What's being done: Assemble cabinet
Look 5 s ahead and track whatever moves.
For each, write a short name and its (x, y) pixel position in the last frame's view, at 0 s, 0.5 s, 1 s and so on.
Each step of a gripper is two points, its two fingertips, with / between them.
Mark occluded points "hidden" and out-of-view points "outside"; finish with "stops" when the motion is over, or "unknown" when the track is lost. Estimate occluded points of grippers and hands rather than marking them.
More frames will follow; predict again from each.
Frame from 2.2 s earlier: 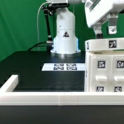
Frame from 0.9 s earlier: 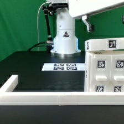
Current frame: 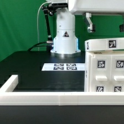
gripper: (94, 31)/(121, 31) (99, 30)/(115, 33) (109, 30)/(110, 32) (109, 33)/(104, 34) (106, 40)/(101, 38) (104, 43)/(100, 41) (103, 44)/(100, 43) (102, 44)/(101, 43) (99, 43)/(105, 43) (97, 44)/(111, 44) (98, 43)/(117, 45)

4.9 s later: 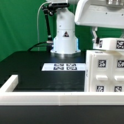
white cabinet top: (110, 44) (109, 45) (108, 45) (108, 45) (105, 45) stops
white cabinet body with doors: (108, 73) (107, 73) (106, 73) (106, 73) (104, 73) stops
gripper: (98, 43)/(117, 44) (99, 43)/(119, 45) (103, 44)/(121, 45) (108, 45)/(120, 44) (113, 44)/(121, 44) (112, 43)/(122, 42) (112, 37)/outside (109, 36)/outside (106, 36)/outside (100, 37)/outside (101, 36)/outside

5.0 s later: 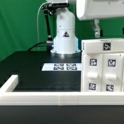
white cabinet top: (105, 46) (105, 46) (105, 46) (105, 46) (105, 46) (105, 46) (104, 46) (103, 46) (102, 46) (102, 47) (100, 47)
white cabinet body with doors: (103, 73) (103, 73) (103, 73) (103, 73) (103, 73) (103, 73) (102, 73) (102, 73) (101, 73) (101, 73) (100, 73)
gripper: (101, 36)/outside (104, 37)/(115, 36) (109, 38)/(109, 37) (106, 39)/(98, 38) (103, 45)/(94, 42) (99, 47)/(92, 45) (96, 47)/(93, 45) (92, 45)/(96, 45) (88, 46)/(99, 46) (88, 45)/(104, 46) (89, 45)/(108, 46)

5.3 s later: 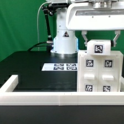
white cabinet top: (99, 47) (99, 47) (100, 47) (101, 47) (102, 47) stops
gripper: (90, 46)/(110, 46) (95, 46)/(113, 46) (101, 46)/(114, 46) (104, 47)/(114, 46) (103, 46)/(117, 45) (104, 38)/(120, 35) (101, 38)/outside (99, 36)/outside (98, 35)/outside (100, 34)/(118, 33) (101, 32)/(110, 33)

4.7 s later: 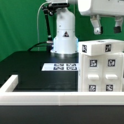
white cabinet top: (102, 47) (102, 47) (102, 47) (102, 47) (101, 47) (101, 47) (100, 47) (99, 47) stops
white cabinet body with doors: (101, 73) (101, 73) (101, 73) (100, 73) (100, 73) (100, 73) (99, 73) (97, 72) (97, 72) stops
gripper: (100, 33)/(116, 33) (104, 32)/(107, 33) (109, 41)/(98, 39) (105, 44)/(90, 40) (103, 48)/(90, 44) (99, 47)/(91, 44) (95, 46)/(93, 44) (90, 46)/(96, 44) (87, 45)/(98, 44) (86, 45)/(98, 44) (83, 46)/(101, 44)

